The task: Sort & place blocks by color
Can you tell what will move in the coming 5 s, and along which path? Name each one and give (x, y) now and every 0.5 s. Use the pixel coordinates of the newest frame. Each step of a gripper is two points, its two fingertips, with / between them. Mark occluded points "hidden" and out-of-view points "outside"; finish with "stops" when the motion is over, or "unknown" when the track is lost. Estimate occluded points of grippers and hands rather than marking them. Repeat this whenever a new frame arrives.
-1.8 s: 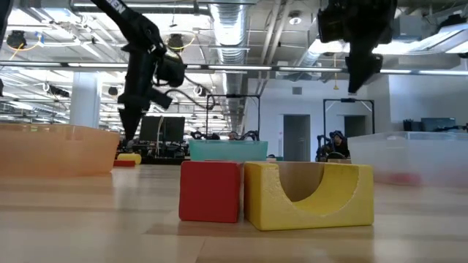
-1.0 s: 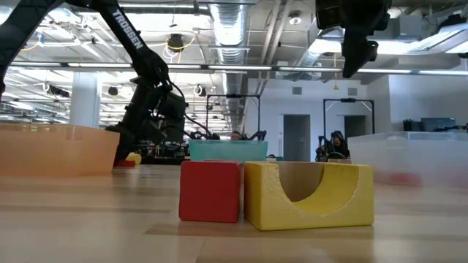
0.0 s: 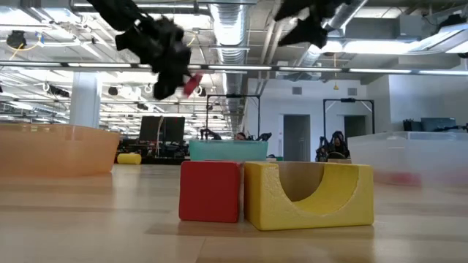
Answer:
red flat block: (192, 84) (206, 47) (212, 31) (213, 29) (212, 29) (267, 30) (362, 48) (391, 86) (414, 117) (407, 155) (409, 168)
robot's left gripper: (194, 85)/(195, 80) (217, 39)/(217, 33) (214, 35)/(214, 28) (216, 33)/(215, 26) (217, 34)/(216, 26) (214, 53)/(214, 32) (206, 80)/(210, 61) (208, 79)/(212, 59) (206, 71)/(209, 51) (188, 68)/(192, 48) (182, 65)/(181, 44)
robot's right gripper: (272, 19)/(277, 44) outside/(253, 8) (218, 15)/(233, 22) (208, 24)/(221, 30) (217, 35)/(220, 36) (268, 29)/(269, 31) (425, 22)/(422, 27) (441, 84)/(438, 87) (429, 115)/(427, 117) (440, 99)/(434, 113) (357, 10)/(350, 43)

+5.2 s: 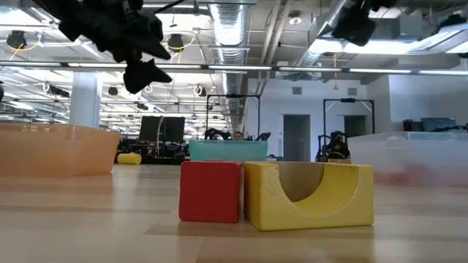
robot's left gripper: (169, 80)/(168, 60) (159, 89)/(151, 74) (155, 92)/(147, 77) (151, 96)/(143, 81) (151, 96)/(143, 81) (152, 97)/(145, 82) (145, 98)/(138, 82) (136, 48)/(123, 19) outside outside outside
robot's right gripper: outside/(334, 38) (344, 38)/(320, 85) (297, 94)/(284, 123) (284, 170)/(278, 174) (271, 195)/(271, 194) (296, 133)/(296, 133) (275, 57)/(275, 57) (289, 30)/(289, 30) (305, 42)/(305, 42) (315, 57)/(315, 58) (313, 55)/(313, 55)

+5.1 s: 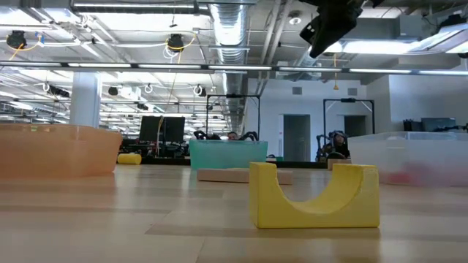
small natural wood block: hidden hidden hidden (92, 77) (207, 102) (220, 141) (225, 157) stops
robot's left gripper: outside outside outside (135, 69)/(132, 63) (212, 113)/(216, 110) (218, 137)/(222, 135) (208, 139)/(222, 133) (189, 87)/(201, 83) (179, 82)/(184, 72) (179, 81)/(183, 70) (180, 80)/(182, 69)
robot's right gripper: (313, 55)/(313, 55) (310, 53)/(310, 53) (309, 53)/(309, 53) (318, 57)/(317, 57) (314, 56)/(313, 56) (297, 57)/(297, 58) (297, 57)/(297, 58) (298, 67)/(298, 68) (276, 67)/(277, 75) (241, 157)/(249, 163) (234, 163)/(244, 167)

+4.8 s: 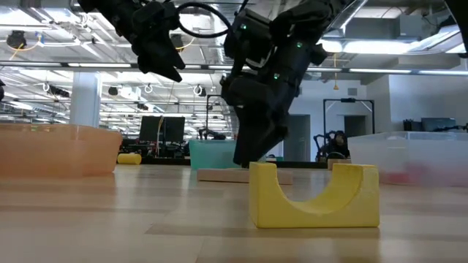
long natural wood plank: (244, 176) (244, 176) (232, 177) stops
yellow flat block: (250, 172) (250, 172) (250, 173) (250, 173) (208, 110) (111, 87) (78, 82) hidden hidden hidden hidden
robot's left gripper: (180, 80)/(182, 69) (180, 80)/(182, 69) (179, 81)/(182, 70) (178, 82)/(181, 71) (159, 63)/(163, 56) (141, 54)/(146, 46) (138, 57)/(142, 50) (137, 58)/(142, 52) (123, 112)/(135, 112) (126, 133)/(141, 134) (119, 135)/(141, 136)
robot's right gripper: (235, 162)/(244, 167) (232, 162)/(243, 165) (229, 186)/(240, 186) (238, 192)/(245, 190) (187, 99)/(191, 104) (90, 59)/(97, 67) (56, 70)/(67, 81) (79, 73)/(92, 96) (193, 48)/(196, 69) (242, 28)/(243, 47) (256, 54)/(258, 70)

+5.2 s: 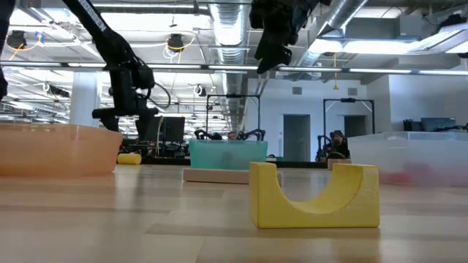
yellow cylinder block: (129, 159) (129, 159) (129, 159) (129, 136) (129, 108) (82, 107) (56, 121) hidden hidden hidden hidden
natural wood rectangular block: (340, 164) (340, 164) (340, 164) (340, 164) (340, 164) (340, 164) (340, 164) (340, 164) (340, 164) (340, 164) (322, 144)
robot's left gripper: (119, 140)/(141, 141) (117, 158)/(139, 160) (120, 162)/(141, 163) (123, 161)/(137, 161) (126, 115)/(140, 112) (72, 111)/(93, 100) (44, 125)/(75, 113) (106, 110)/(121, 83) (152, 89)/(165, 59) stops
robot's right gripper: (255, 57)/(258, 73) (255, 58)/(258, 73) (256, 61)/(259, 75) (256, 61)/(260, 75) (257, 61)/(259, 75) (257, 61)/(258, 74) (252, 57)/(253, 71) (293, 78)/(294, 90) (321, 140)/(334, 142) (331, 159)/(345, 159) (338, 170)/(342, 170)

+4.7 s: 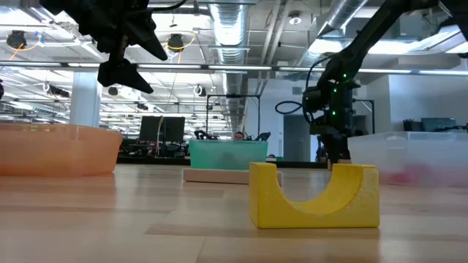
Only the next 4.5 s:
natural wood rectangular block: (340, 164) (310, 131) (280, 98) hidden hidden hidden hidden hidden hidden hidden
robot's left gripper: (151, 91)/(164, 61) (151, 91)/(163, 60) (152, 91)/(165, 60) (153, 90)/(165, 59) (153, 89)/(164, 57) (137, 88)/(134, 48) outside outside outside outside
robot's right gripper: (333, 165)/(347, 165) (334, 165)/(336, 165) (281, 96)/(283, 98) (239, 117)/(242, 119) (229, 115)/(238, 120) (308, 81)/(312, 91) (330, 79)/(333, 90) (335, 89)/(337, 98) stops

